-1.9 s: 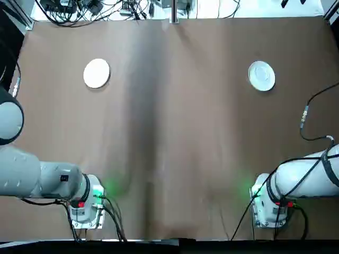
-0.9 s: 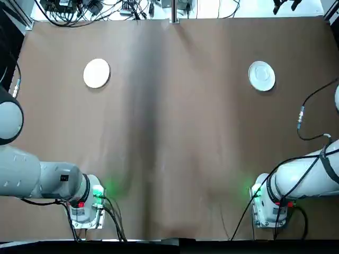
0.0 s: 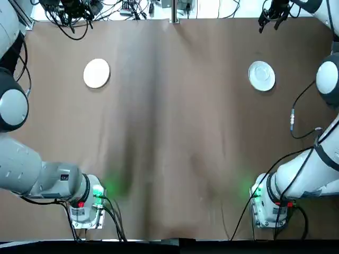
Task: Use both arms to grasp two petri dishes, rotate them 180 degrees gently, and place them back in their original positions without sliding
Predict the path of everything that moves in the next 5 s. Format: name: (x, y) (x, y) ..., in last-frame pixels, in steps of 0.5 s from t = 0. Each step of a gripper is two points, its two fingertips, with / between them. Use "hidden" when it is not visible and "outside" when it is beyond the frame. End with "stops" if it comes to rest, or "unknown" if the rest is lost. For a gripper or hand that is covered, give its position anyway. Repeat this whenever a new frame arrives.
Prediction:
left gripper: (74, 33)/(92, 29) (82, 41)/(96, 40) (91, 52)/(96, 48) (95, 61)/(93, 55) (93, 69)/(91, 61) (93, 75)/(92, 66) (93, 81)/(93, 71) (94, 84)/(95, 73) (95, 86)/(96, 76) (96, 84)/(96, 78) (96, 83)/(96, 79)
right gripper: (261, 33)/(276, 30) (259, 46)/(273, 44) (258, 57)/(270, 56) (257, 65)/(268, 64) (262, 66)/(272, 65) (265, 64)/(276, 64) (261, 61)/(275, 64) (261, 59)/(275, 63) (263, 56)/(276, 63) (265, 52)/(276, 63) (264, 55)/(271, 68)

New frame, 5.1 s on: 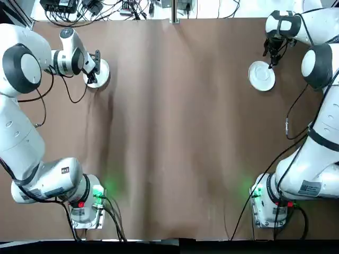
clear petri dish: (97, 74) (95, 70) (94, 66) (93, 65) (94, 64) (96, 64) (96, 68) (96, 75) stops
clear petri dish: (262, 73) (262, 73) (262, 73) (262, 74) (262, 75) (262, 74) (263, 69) (266, 59) (272, 55) (277, 50) (278, 45)
left gripper: (96, 83)/(96, 79) (97, 76)/(96, 72) (98, 73)/(98, 69) (98, 70)/(99, 67) (99, 68)/(101, 64) (100, 66)/(103, 63) (99, 66)/(101, 64) (97, 70)/(100, 68) (96, 70)/(101, 63) (95, 68)/(103, 58) (92, 56)/(105, 49)
right gripper: (264, 56)/(270, 68) (262, 61)/(268, 73) (261, 64)/(265, 73) (261, 66)/(263, 73) (261, 67)/(263, 72) (260, 67)/(262, 70) (259, 62)/(260, 64) (261, 53)/(262, 55) (265, 49)/(266, 51) (268, 45)/(269, 47) (269, 42)/(270, 44)

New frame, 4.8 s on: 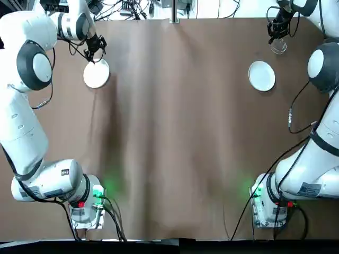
clear petri dish: (279, 46) (278, 45) (277, 47) (272, 48) (269, 50) (267, 59) (265, 68) (263, 72) (262, 74) stops
left gripper: (92, 62)/(105, 53) (91, 46)/(106, 43) (88, 25)/(104, 25) (85, 20)/(101, 22) (80, 15)/(98, 19) outside outside outside outside outside outside
right gripper: (269, 42)/(270, 44) (269, 43)/(270, 45) (269, 47)/(270, 49) (268, 51)/(269, 53) (267, 54)/(268, 57) (267, 63)/(268, 66) (266, 71)/(266, 74) (266, 74)/(265, 77) (265, 75)/(266, 79) (266, 65)/(270, 74) (270, 44)/(274, 56)

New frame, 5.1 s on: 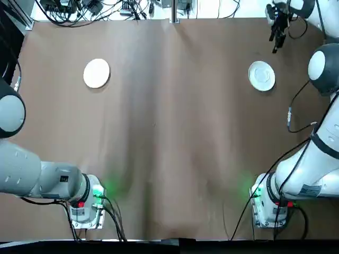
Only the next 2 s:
right gripper: (270, 41)/(274, 53) (275, 25)/(276, 38) (279, 17)/(272, 27) (282, 12)/(269, 19) outside

